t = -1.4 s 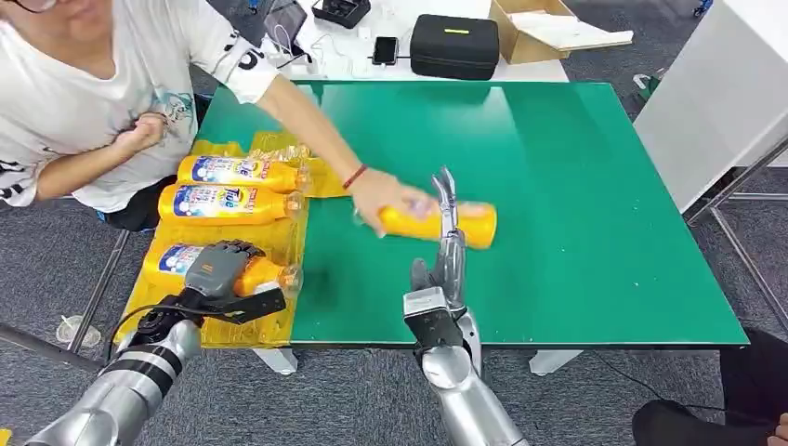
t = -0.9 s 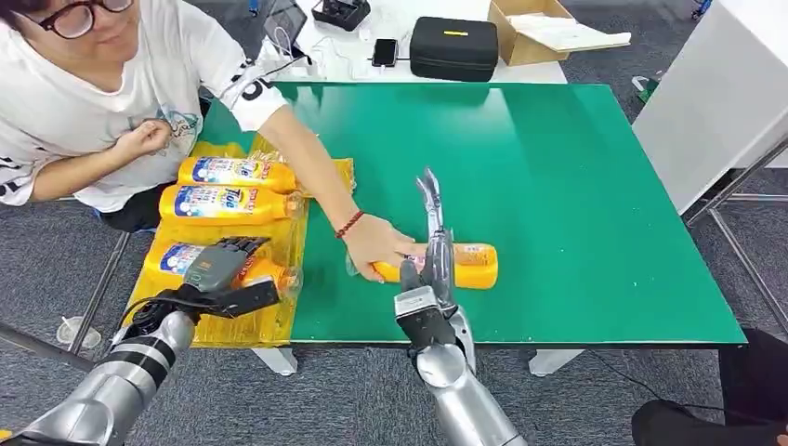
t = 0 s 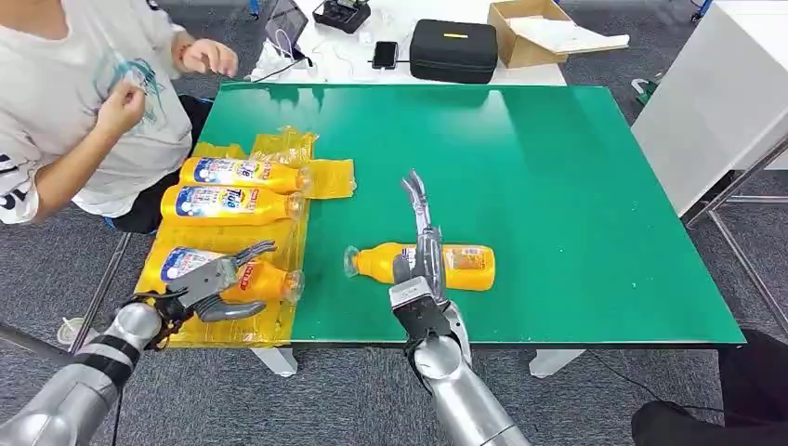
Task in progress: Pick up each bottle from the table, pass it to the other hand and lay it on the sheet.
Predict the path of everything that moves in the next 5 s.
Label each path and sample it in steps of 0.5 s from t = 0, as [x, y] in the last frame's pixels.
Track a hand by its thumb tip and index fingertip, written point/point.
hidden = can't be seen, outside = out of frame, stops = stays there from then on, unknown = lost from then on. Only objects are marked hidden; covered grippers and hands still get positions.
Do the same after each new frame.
orange detergent bottle: [424, 266] [424, 266] [424, 264] [423, 263] [422, 262] [426, 230] [429, 197] [457, 198] [391, 228] [356, 238] [335, 240]
orange detergent bottle: [222, 274] [224, 272] [224, 272] [224, 272] [224, 272] [224, 257] [224, 241] [225, 235] stops
left robot hand: [264, 306]/[275, 244] [250, 277]/[240, 223] [206, 227]/[134, 183] [215, 235]/[142, 188] [224, 233]/[158, 187] [240, 237]/[182, 192] [255, 242]/[207, 197] [286, 248]/[257, 193] [322, 266]/[306, 201] [335, 275]/[317, 216] [343, 281]/[319, 232]
right robot hand: [400, 256]/[410, 171] [389, 256]/[409, 182] [403, 260]/[425, 208] [419, 276]/[433, 221] [431, 286]/[427, 225] [433, 262]/[445, 207] [434, 239]/[462, 189] [452, 236]/[490, 188] [395, 267]/[423, 216] [368, 280]/[389, 226] [353, 286]/[368, 230]
human hand on the left: [128, 81]/[138, 92] [106, 60]/[119, 70] [95, 63]/[112, 68] [97, 72]/[109, 80] [113, 91]/[127, 102] [140, 145]/[151, 161] [166, 200]/[175, 219] [168, 207]/[172, 230] [160, 96]/[166, 113] [146, 63]/[158, 77] [130, 55]/[150, 69]
human hand on the right: [201, 68]/[217, 69] [178, 55]/[191, 52] [178, 47]/[186, 37] [207, 69]/[214, 63] [218, 94]/[225, 86] [217, 94]/[225, 86] [216, 95]/[224, 86] [214, 95]/[223, 86] [214, 94]/[223, 86] [184, 80]/[194, 86] [146, 63]/[159, 85]

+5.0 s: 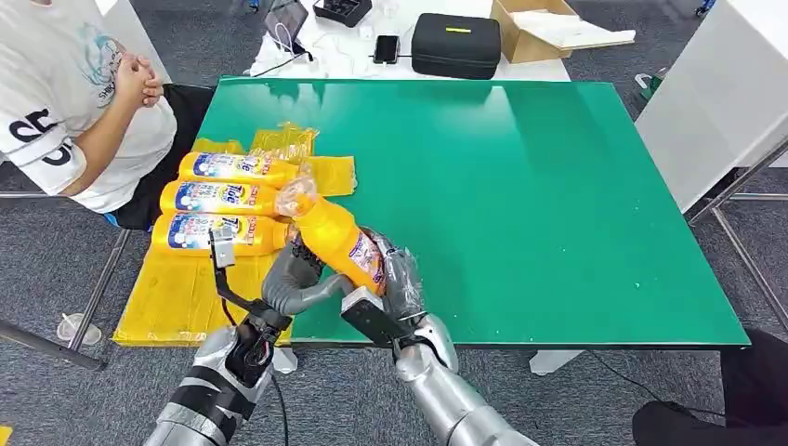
orange detergent bottle: [335, 240] [314, 256] [306, 256] [299, 255] [249, 243] [171, 224] [170, 259] [179, 289] [196, 282] [215, 274] [219, 267]
left robot hand: [343, 281]/[319, 232] [336, 277]/[329, 216] [332, 271]/[323, 221] [328, 265]/[316, 226] [282, 246]/[254, 215] [208, 219]/[154, 195] [201, 267]/[179, 230] [204, 312]/[216, 261] [222, 307]/[237, 259] [242, 298]/[256, 250] [256, 293]/[273, 239]
right robot hand: [353, 286]/[368, 230] [332, 299]/[347, 250] [324, 301]/[340, 249] [316, 303]/[333, 248] [346, 287]/[366, 222] [401, 257]/[426, 180] [446, 269]/[478, 176] [466, 279]/[504, 175] [456, 272]/[483, 170] [439, 274]/[460, 172] [432, 276]/[449, 176]
human hand on the left: [130, 55]/[150, 69] [130, 54]/[149, 68] [119, 50]/[138, 62] [108, 46]/[127, 55] [105, 39]/[125, 48] [108, 31]/[129, 39] [121, 30]/[140, 39] [130, 34]/[150, 43] outside outside outside
human hand on the right: [146, 63]/[159, 85] [145, 60]/[160, 84] [135, 52]/[155, 80] [125, 44]/[150, 77] [129, 25]/[160, 50] [143, 0]/[180, 9] [150, 10]/[183, 26] [173, 28]/[198, 46] [265, 57]/[279, 41] stops

